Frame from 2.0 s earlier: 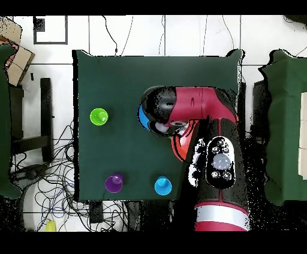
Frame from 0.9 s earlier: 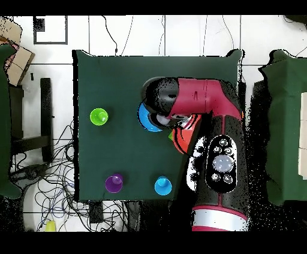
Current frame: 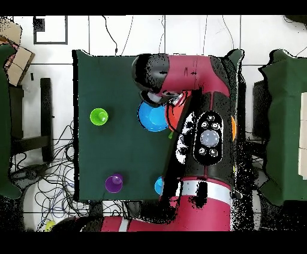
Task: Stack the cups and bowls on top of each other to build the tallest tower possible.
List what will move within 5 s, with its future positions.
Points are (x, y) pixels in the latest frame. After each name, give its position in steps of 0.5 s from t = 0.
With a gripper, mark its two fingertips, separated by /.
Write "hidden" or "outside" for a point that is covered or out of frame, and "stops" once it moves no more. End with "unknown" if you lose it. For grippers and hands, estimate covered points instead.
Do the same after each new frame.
red bowl: (189, 111) (185, 104) (182, 99) (179, 94) (178, 92) (177, 90) (169, 89) (161, 89) (158, 90) (156, 94) (153, 95)
gripper: (174, 100)/(174, 100) (170, 96)/(170, 96) (166, 93)/(166, 93) (164, 88)/(164, 88) (165, 82)/(165, 82) (164, 79)/(164, 79) (154, 79)/(154, 79) (148, 79)/(148, 79) (145, 80)/(145, 80) (143, 84)/(143, 84) (141, 85)/(141, 85)

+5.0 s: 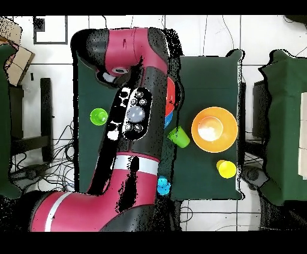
red bowl: (153, 95) (153, 95) (155, 98) (157, 99) (158, 100) (158, 100) (157, 100) (158, 100) (158, 100) (159, 101) (160, 104)
gripper: (141, 85)/(141, 85) (143, 84)/(143, 84) (145, 87)/(145, 87) (146, 89)/(146, 89) (148, 89)/(148, 89) (149, 87)/(149, 87) (148, 87)/(148, 87) (148, 86)/(148, 86) (148, 86)/(148, 86) (149, 88)/(149, 88) (151, 89)/(151, 89)

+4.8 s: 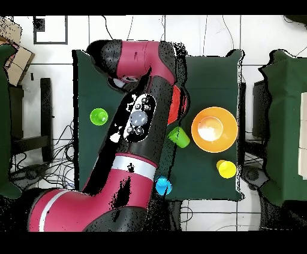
red bowl: (160, 103) (161, 105) (162, 107) (161, 107) (161, 106) (160, 106) (159, 106) (158, 107) stops
gripper: (150, 89)/(150, 89) (151, 91)/(151, 91) (151, 93)/(151, 93) (150, 92)/(150, 92) (151, 91)/(151, 91) (149, 91)/(149, 91) (148, 91)/(148, 91) (147, 92)/(147, 92) (147, 97)/(147, 97) (147, 96)/(147, 96) (147, 94)/(147, 94)

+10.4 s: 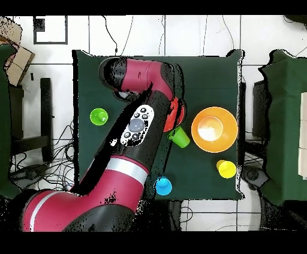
gripper: (152, 96)/(152, 96) (151, 94)/(154, 97) (149, 92)/(155, 99) (149, 92)/(155, 99) (149, 89)/(156, 96) (152, 82)/(159, 90) (155, 75)/(162, 83) (150, 67)/(157, 76) (152, 56)/(160, 66) (154, 56)/(161, 65) (156, 53)/(164, 62)

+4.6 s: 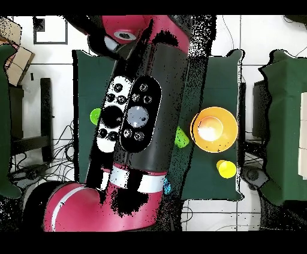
gripper: (154, 56)/(161, 65) (156, 53)/(164, 62) (169, 47)/(177, 57) (183, 45)/(190, 55) (190, 43)/(197, 53) (191, 44)/(198, 54) (193, 50)/(200, 59) (194, 51)/(201, 60) (195, 50)/(202, 60) (194, 55)/(200, 64) (196, 61)/(201, 70)

